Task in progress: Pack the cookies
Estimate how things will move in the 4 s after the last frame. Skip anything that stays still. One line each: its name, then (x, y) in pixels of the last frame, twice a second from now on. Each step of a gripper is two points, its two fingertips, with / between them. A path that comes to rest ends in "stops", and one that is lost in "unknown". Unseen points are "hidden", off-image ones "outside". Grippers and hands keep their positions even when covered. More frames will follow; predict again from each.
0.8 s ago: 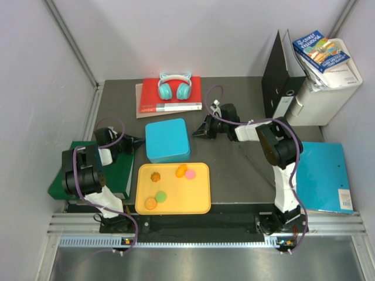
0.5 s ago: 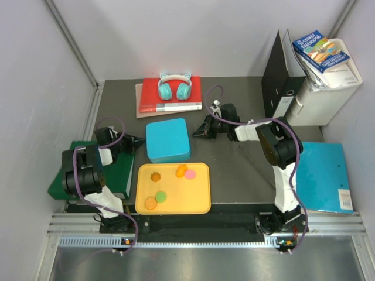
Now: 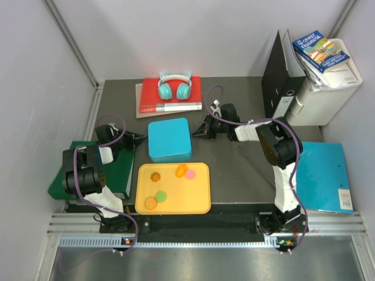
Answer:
robot's left gripper: (147, 135)/(147, 135) (147, 135)/(147, 135) (147, 135)/(147, 135) (147, 134)/(147, 134) (143, 131)/(143, 130) (159, 123)/(160, 121) (164, 135)/(164, 135) stops
robot's right gripper: (193, 135)/(193, 135) (194, 130)/(195, 131) (181, 125)/(181, 125) (182, 134)/(183, 135) (183, 134)/(183, 134) stops

